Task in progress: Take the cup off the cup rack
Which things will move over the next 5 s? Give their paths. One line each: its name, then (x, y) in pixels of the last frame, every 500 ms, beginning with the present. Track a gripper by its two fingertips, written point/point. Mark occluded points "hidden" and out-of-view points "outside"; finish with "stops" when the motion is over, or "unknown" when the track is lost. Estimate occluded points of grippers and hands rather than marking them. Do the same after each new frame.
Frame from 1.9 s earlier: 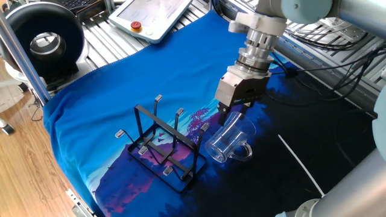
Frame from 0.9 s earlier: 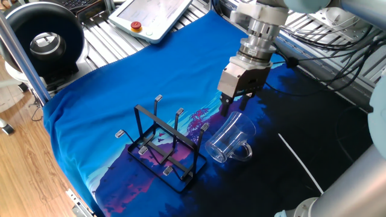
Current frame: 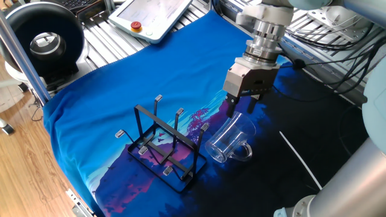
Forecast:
clear glass mug: (231, 138) (231, 138) (231, 138) (231, 138) (231, 138) (230, 139) (227, 139) (221, 139) (217, 139) (215, 141) (214, 144)
black metal cup rack: (165, 147) (165, 147) (165, 147) (165, 147) (165, 147) (165, 147) (165, 147) (164, 148) (163, 148) (161, 151) (159, 153)
robot gripper: (229, 116)/(250, 112) (227, 116)/(247, 113) (223, 113)/(242, 112) (226, 116)/(245, 117) (230, 120)/(249, 121) (227, 119)/(247, 122) (221, 118)/(244, 122) (202, 114)/(228, 120) (185, 117)/(214, 123) (175, 127)/(206, 133) (171, 130)/(203, 136)

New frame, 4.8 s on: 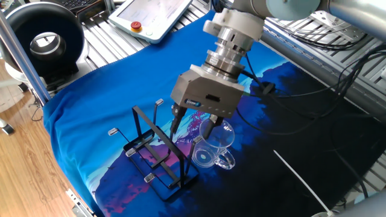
clear glass mug: (214, 143) (214, 144) (215, 144) (214, 144) (214, 143) (213, 143) (203, 137) (204, 140) (205, 139) (204, 139) (199, 136)
robot gripper: (173, 132)/(204, 138) (168, 128)/(201, 134) (166, 125)/(200, 131) (175, 129)/(209, 132) (184, 134)/(218, 133) (169, 129)/(201, 133) (159, 118)/(187, 120) (161, 125)/(190, 127) (163, 128)/(194, 131) (164, 129)/(196, 132) (163, 121)/(192, 123)

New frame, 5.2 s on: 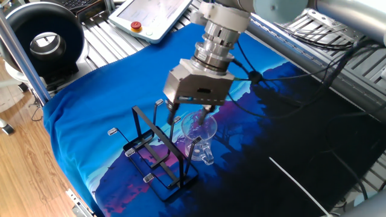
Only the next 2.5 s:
robot gripper: (169, 124)/(200, 124) (185, 127)/(217, 125) (203, 104)/(231, 97) (219, 82)/(244, 69) (225, 70)/(248, 56) (227, 67)/(248, 52)

